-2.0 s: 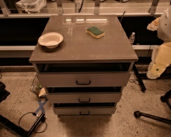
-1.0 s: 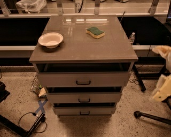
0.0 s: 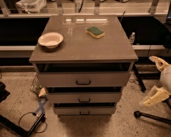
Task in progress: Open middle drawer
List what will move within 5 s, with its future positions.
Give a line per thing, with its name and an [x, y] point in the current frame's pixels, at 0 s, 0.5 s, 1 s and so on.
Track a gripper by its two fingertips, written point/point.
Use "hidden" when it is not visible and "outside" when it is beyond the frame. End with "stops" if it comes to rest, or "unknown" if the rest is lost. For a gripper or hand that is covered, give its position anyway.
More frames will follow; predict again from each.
robot gripper: [150, 58]/[141, 104] [143, 69]/[131, 112] [129, 88]/[117, 123] [124, 91]/[112, 121] [119, 91]/[108, 121] [114, 92]/[104, 120] [108, 89]/[99, 117] [106, 88]/[98, 114] [105, 87]/[97, 112] [102, 89]/[96, 110] [101, 88]/[95, 111]

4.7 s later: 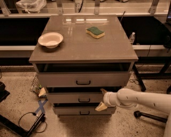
grey drawer with black handle: [84, 96] [84, 96] [84, 96] [84, 96] [84, 96] [84, 97] [84, 99] [84, 100] [84, 101] [84, 103] [84, 104]
robot gripper: [101, 89]/[95, 110] [102, 88]/[95, 112] [100, 87]/[94, 111] [98, 88]/[93, 110] [96, 89]/[93, 105] [95, 92]/[94, 102] [95, 97]/[94, 103] [95, 99]/[94, 105] [96, 102]/[95, 108] [97, 106]/[97, 111] [98, 107]/[98, 113]

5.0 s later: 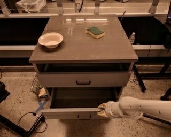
grey drawer with black handle: [84, 104] [84, 106] [84, 108] [84, 109] [84, 111] stops
robot gripper: [98, 107]/[98, 113] [98, 110]/[98, 116] [98, 115]/[98, 121] [97, 118]/[98, 124] [96, 121]/[97, 127] [95, 124]/[97, 130] [95, 123]/[97, 131] [95, 114]/[103, 136] [98, 109]/[108, 136] [105, 105]/[110, 127] [112, 104]/[114, 113]

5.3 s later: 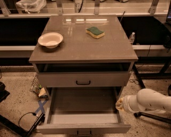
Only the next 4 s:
grey drawer with black handle: [84, 112] [84, 112] [84, 112] [84, 112] [84, 113] [84, 114] [84, 116] stops
robot gripper: [116, 104]/[116, 108] [110, 106]/[110, 109] [105, 108]/[105, 111] [101, 111]/[101, 114] [100, 115]/[100, 118] [99, 119]/[99, 122] [99, 122]/[99, 125] [99, 119]/[99, 125] [98, 113]/[99, 127]

